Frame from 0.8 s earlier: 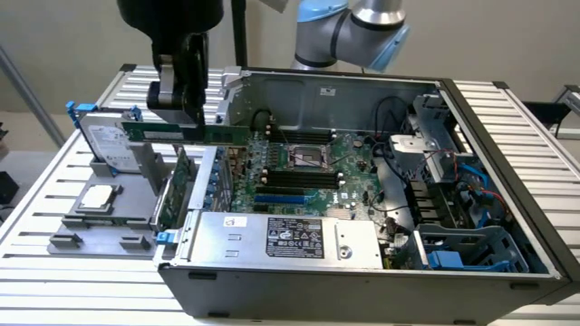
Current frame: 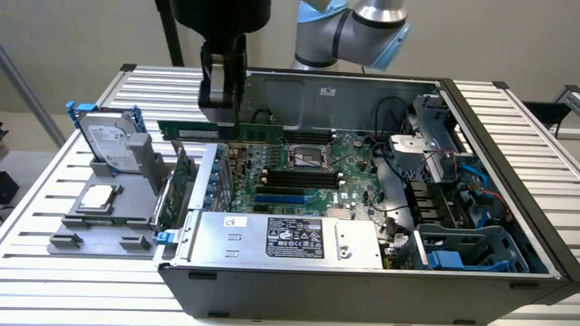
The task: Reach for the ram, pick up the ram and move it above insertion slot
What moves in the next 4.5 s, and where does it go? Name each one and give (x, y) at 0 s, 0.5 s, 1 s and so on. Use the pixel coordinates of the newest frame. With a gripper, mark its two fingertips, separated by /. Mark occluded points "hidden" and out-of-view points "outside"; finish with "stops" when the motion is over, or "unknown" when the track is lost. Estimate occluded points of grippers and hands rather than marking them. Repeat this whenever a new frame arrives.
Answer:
green RAM stick: (221, 132) (236, 127) (250, 121) (264, 115) (275, 111) (285, 107) (296, 103) (313, 104) (324, 104) (332, 104)
gripper: (230, 134)/(230, 136) (249, 131)/(249, 133) (262, 125)/(262, 127) (273, 118)/(273, 120) (282, 112)/(282, 114) (291, 107)/(292, 109) (305, 106)/(305, 107) (321, 106)/(321, 108) (336, 107)/(337, 108) (337, 107)/(338, 109)

